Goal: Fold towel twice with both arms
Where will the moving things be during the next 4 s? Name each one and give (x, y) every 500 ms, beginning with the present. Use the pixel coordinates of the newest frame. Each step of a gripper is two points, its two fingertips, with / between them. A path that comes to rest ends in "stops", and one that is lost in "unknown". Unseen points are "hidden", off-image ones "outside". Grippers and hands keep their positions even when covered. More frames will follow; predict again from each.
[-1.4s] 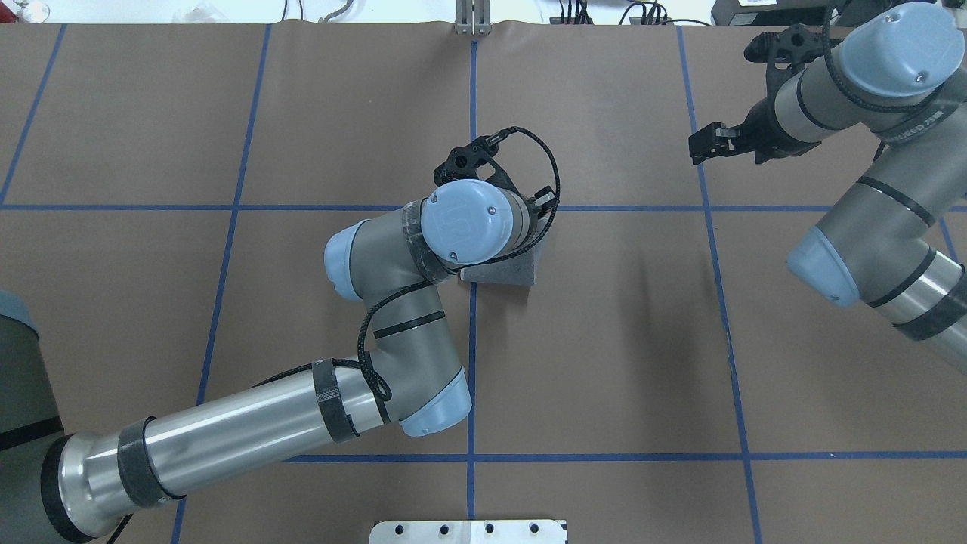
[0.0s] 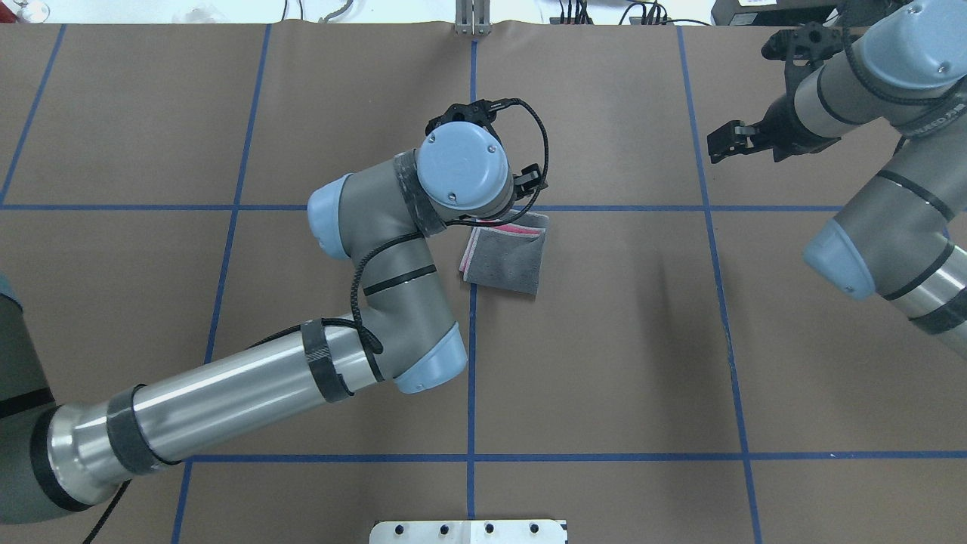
robot's left gripper: (468, 212)/(521, 192) (318, 200)/(379, 201) (114, 172)/(179, 189) outside outside outside outside stops
robot's right gripper: (717, 158)/(775, 156) (850, 158)/(908, 147) outside outside outside outside outside stops

